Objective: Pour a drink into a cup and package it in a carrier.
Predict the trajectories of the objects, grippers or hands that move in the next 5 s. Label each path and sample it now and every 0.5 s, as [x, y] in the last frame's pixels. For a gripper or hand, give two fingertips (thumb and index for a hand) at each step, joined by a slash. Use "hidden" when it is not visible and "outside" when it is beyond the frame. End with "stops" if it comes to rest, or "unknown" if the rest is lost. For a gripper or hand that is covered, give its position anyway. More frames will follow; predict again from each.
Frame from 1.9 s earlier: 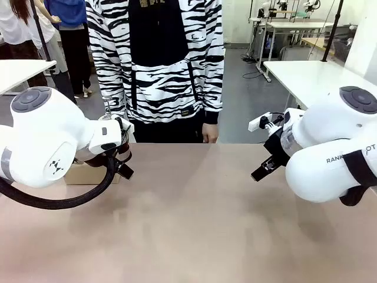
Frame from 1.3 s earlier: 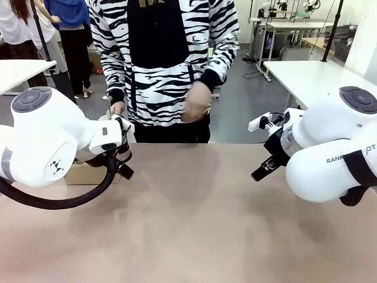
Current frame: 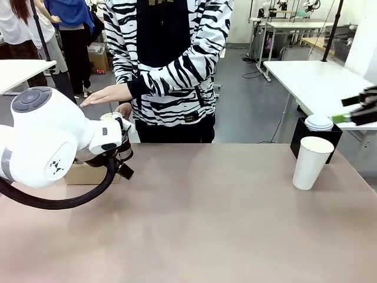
glass French press: [117, 137] [117, 137] [117, 137] [117, 137] [117, 137] [117, 137] [119, 133] [126, 116] [135, 101] [145, 102] [158, 92]
hand on the left: [126, 112]/[119, 117] [126, 112]/[119, 117] [126, 112]/[119, 117] [126, 114]/[119, 118] [126, 114]/[119, 119] [125, 114]/[118, 119] [125, 111]/[119, 116] [125, 92]/[121, 100] [126, 77]/[124, 87] [136, 77]/[134, 86] [153, 67]/[150, 76]
hand on the right: [92, 104]/[80, 106] [93, 106]/[81, 108] [95, 110]/[84, 112] [98, 116]/[87, 117] [101, 118]/[89, 119] [101, 119]/[90, 120] [104, 114]/[92, 115] [118, 91]/[107, 93] [132, 72]/[121, 76] [143, 71]/[133, 75] [163, 62]/[152, 64]
robot's right gripper: [341, 103]/[331, 117] [354, 126]/[352, 142] [354, 121]/[352, 136] [359, 137]/[362, 154] [349, 146]/[353, 162] [339, 149]/[342, 163] [326, 155]/[327, 168] [318, 159]/[318, 171] [307, 158]/[309, 171] [297, 155]/[301, 168] [294, 158]/[298, 168]

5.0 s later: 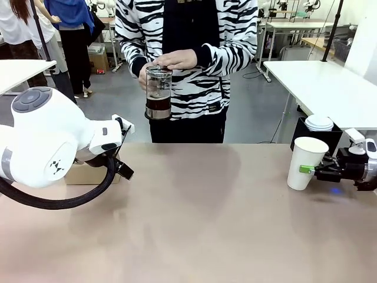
white paper cup: [306, 163] [294, 143] [268, 129] [245, 125] [243, 126] stops
glass French press: [158, 92] [166, 87] [168, 83] [171, 82] [186, 83] [207, 89] [217, 95] [219, 99] [220, 100] stops
hand on the left: [153, 67]/[150, 76] [159, 63]/[157, 71] [161, 60]/[159, 69] [162, 60]/[161, 69] [175, 64]/[175, 72] [200, 70]/[199, 79] [217, 73]/[214, 83] [228, 74]/[222, 86] [232, 75]/[226, 86] [234, 75]/[228, 86] [239, 75]/[232, 85]
hand on the right: [163, 62]/[152, 64] [170, 57]/[159, 57] [175, 53]/[163, 52] [179, 50]/[168, 48] [191, 52]/[181, 49] [206, 58]/[211, 61] [217, 64]/[230, 72] [224, 71]/[240, 81] [227, 73]/[244, 85] [230, 75]/[246, 87] [233, 76]/[249, 88]
robot's right gripper: [294, 158]/[298, 168] [293, 149]/[296, 160] [254, 120]/[250, 126] [241, 121]/[234, 126] stops

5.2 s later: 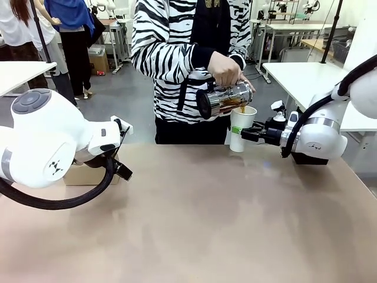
glass French press: [224, 99] [224, 100] [215, 104] [159, 117] [115, 132] [104, 137] stops
hand on the left: [240, 74]/[233, 84] [236, 77]/[230, 87] [209, 85]/[207, 95] [157, 93]/[153, 100] [124, 108]/[118, 114] [116, 116]/[107, 118] [128, 125]/[120, 128] [145, 135]/[139, 141] [164, 143]/[159, 150] [186, 141]/[182, 147] [205, 140]/[201, 146]
hand on the right: [235, 77]/[250, 89] [233, 75]/[249, 87] [205, 74]/[217, 81] [161, 86]/[153, 92] [123, 103]/[111, 107] [159, 123]/[159, 130] [190, 123]/[193, 130] [215, 118]/[218, 125] [243, 114]/[247, 120] [284, 109]/[290, 118] [295, 107]/[303, 117]

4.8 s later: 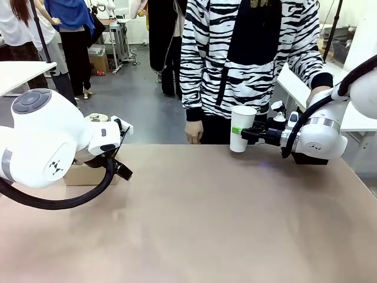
white paper cup: [242, 128] [242, 128] [242, 128] [242, 128] [242, 129] [242, 129] [242, 129] [242, 128] [242, 128] [242, 128] [243, 120]
white plastic lid: hidden hidden hidden [243, 110] [243, 110] [243, 111] [244, 110] [244, 110] [244, 110] [244, 110] [245, 101]
hand on the left: [200, 139]/[196, 145] [212, 141]/[209, 148] [225, 142]/[223, 150] [232, 143]/[232, 152] [232, 144]/[232, 152] [233, 144]/[232, 153] [212, 143]/[209, 150] [191, 141]/[187, 147] [161, 137]/[155, 142] [112, 114]/[102, 111] [110, 116]/[101, 117]
hand on the right: [308, 107]/[315, 117] [276, 108]/[285, 116] [245, 109]/[254, 115] [226, 110]/[237, 113] [228, 109]/[239, 113] [230, 109]/[241, 112] [237, 113]/[245, 117] [244, 117]/[249, 123] [249, 127]/[251, 134] [250, 136]/[252, 143] [226, 139]/[229, 144]

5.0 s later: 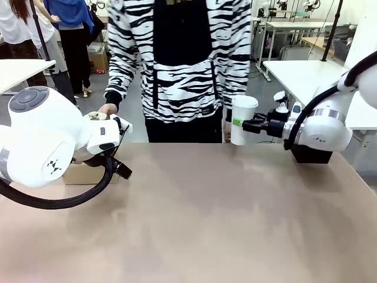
white paper cup: [243, 120] [241, 80] [250, 56] [251, 54] [250, 56] stops
glass French press: [104, 137] [127, 130] [213, 100] hidden hidden hidden hidden hidden hidden hidden hidden
white plastic lid: [245, 101] [244, 53] [255, 22] [256, 18] [254, 21] stops
hand on the left: [110, 116]/[101, 117] [123, 106]/[115, 112] [203, 89]/[200, 96] outside outside outside outside outside outside outside [224, 86]/[219, 90]
hand on the right: [226, 139]/[229, 144] [217, 127]/[215, 131] outside outside outside outside outside outside outside outside [260, 83]/[259, 87]
robot's left gripper: [129, 177]/[110, 164] [130, 177]/[110, 164] [130, 177]/[110, 164] [130, 177]/[110, 164] [130, 177]/[110, 164] [126, 161]/[104, 147] [103, 104]/[73, 91] [87, 108]/[57, 101] [86, 117]/[58, 113] [85, 125]/[68, 123] [82, 126]/[81, 126]
robot's right gripper: [239, 116]/[233, 121] [236, 76]/[230, 79] [245, 48]/[239, 51] [243, 55]/[237, 58] stops

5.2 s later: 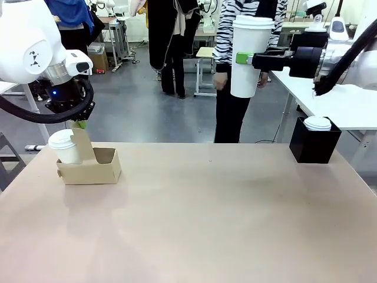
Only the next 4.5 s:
white paper cup: [249, 57] [249, 57] [249, 57] [249, 56] [249, 56] [249, 56] [249, 56] [249, 56] [234, 84] [216, 117]
white plastic lid: [253, 22] [253, 22] [253, 22] [253, 22] [253, 21] [253, 21] [253, 21] [253, 21] [236, 52] [217, 88]
cardboard cup carrier: [88, 159] [88, 159] [92, 153] [121, 156] [161, 178] [181, 192] [183, 194] stops
white lidded paper cup: [69, 153] [69, 153] [71, 146] [97, 147] [139, 168] [161, 183] [164, 186] stops
hand on the left: [224, 86]/[219, 90] [210, 88]/[206, 91] [182, 92]/[179, 95] [175, 96]/[171, 99] outside outside outside [149, 131]/[145, 136] [152, 140]/[148, 144] [159, 139]/[155, 143]
hand on the right: [260, 83]/[259, 87] [258, 86]/[257, 90] [228, 92]/[227, 96] [226, 100]/[225, 104] [229, 111]/[227, 115] [230, 114]/[228, 119] [228, 117]/[227, 121] [225, 121]/[224, 126] [229, 126]/[227, 130] outside
robot's left gripper: [85, 127]/[79, 126] [82, 126]/[81, 126] [83, 120]/[83, 120] [107, 109]/[106, 109] [157, 135]/[157, 135] [180, 156]/[180, 156] [184, 158]/[183, 158] [190, 156]/[176, 156] [186, 141]/[164, 141] [115, 124]/[94, 117]
robot's right gripper: [243, 54]/[237, 57] [243, 54]/[237, 57] [243, 54]/[237, 57] [243, 53]/[237, 57] [243, 53]/[237, 56] [243, 53]/[237, 56] [243, 53]/[237, 56] [243, 53]/[237, 56] [228, 81]/[224, 82] [206, 116]/[208, 120]

